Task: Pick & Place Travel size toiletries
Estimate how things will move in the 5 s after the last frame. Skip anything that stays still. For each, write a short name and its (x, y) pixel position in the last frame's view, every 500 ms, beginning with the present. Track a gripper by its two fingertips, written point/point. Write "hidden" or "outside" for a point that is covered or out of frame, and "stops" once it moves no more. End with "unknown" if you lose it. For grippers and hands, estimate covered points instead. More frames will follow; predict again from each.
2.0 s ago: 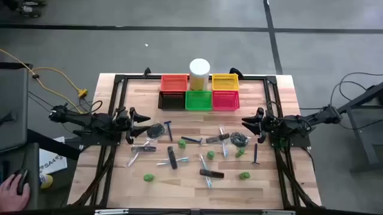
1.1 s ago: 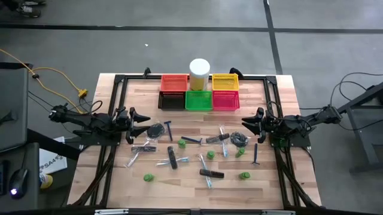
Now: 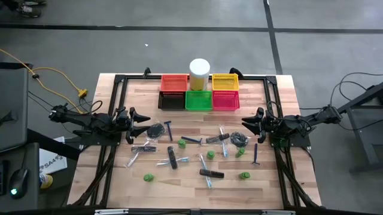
robot's right gripper: (242, 123)/(241, 120) (244, 122)/(243, 119) (249, 125)/(248, 123) (253, 146)/(252, 143) (252, 151)/(250, 146) (250, 155)/(243, 146) (245, 154)/(240, 147) (246, 153)/(240, 147) (244, 154)/(238, 148) stops

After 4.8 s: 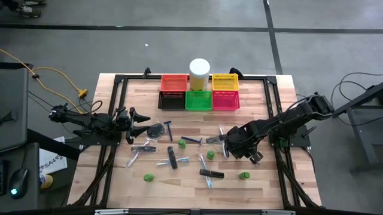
robot's right gripper: (243, 154)/(239, 149) (242, 152)/(240, 149) (237, 127)/(237, 123) (233, 101)/(235, 98) (228, 78)/(231, 77) (219, 75)/(222, 75) (217, 74)/(220, 74) (227, 74)/(229, 73) (228, 75)/(229, 72) (228, 78)/(229, 75) (230, 79)/(231, 76)

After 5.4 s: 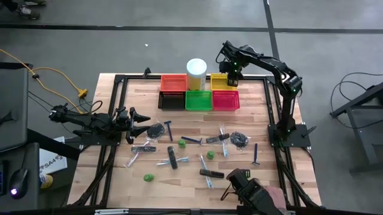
robot's right gripper: (230, 79)/(231, 76) (231, 79)/(232, 74) (231, 78)/(232, 71) (233, 74)/(236, 66) (232, 85)/(235, 78) (234, 101)/(237, 93) (233, 118)/(236, 110) (235, 134)/(240, 125) (243, 152)/(250, 144) (248, 172)/(250, 162) (250, 178)/(250, 167)

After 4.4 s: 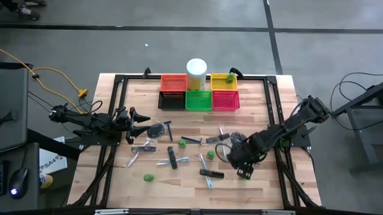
small green bottle: (244, 176) hidden hidden hidden hidden hidden (235, 101) (230, 85) hidden hidden hidden
robot's right gripper: (247, 169)/(251, 159) (249, 178)/(250, 166) (248, 181)/(248, 170) (247, 178)/(247, 171) (246, 176)/(247, 173) (243, 135)/(245, 132) (236, 99)/(237, 96) (231, 83)/(233, 81) (231, 83)/(234, 81) stops

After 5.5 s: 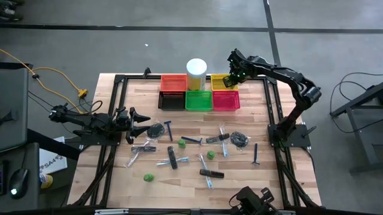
robot's right gripper: (233, 82)/(236, 81) (232, 83)/(236, 82) (232, 82)/(238, 80) (233, 81)/(238, 79) (231, 89)/(234, 86) (232, 119)/(233, 114) (225, 148)/(225, 142) (213, 159)/(213, 151) (210, 160)/(212, 150) (208, 159)/(210, 150) (209, 156)/(210, 152)

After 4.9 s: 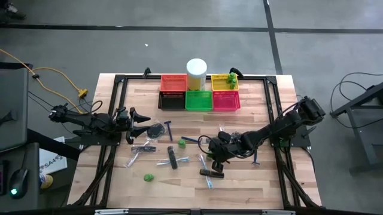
small green bottle: (211, 155) (212, 135) (219, 101) (223, 85) hidden hidden hidden hidden hidden hidden hidden
robot's right gripper: (208, 156)/(209, 153) (209, 136)/(210, 133) (218, 94)/(220, 91) (225, 79)/(228, 77) (227, 77)/(230, 76) (228, 79)/(231, 79) stops

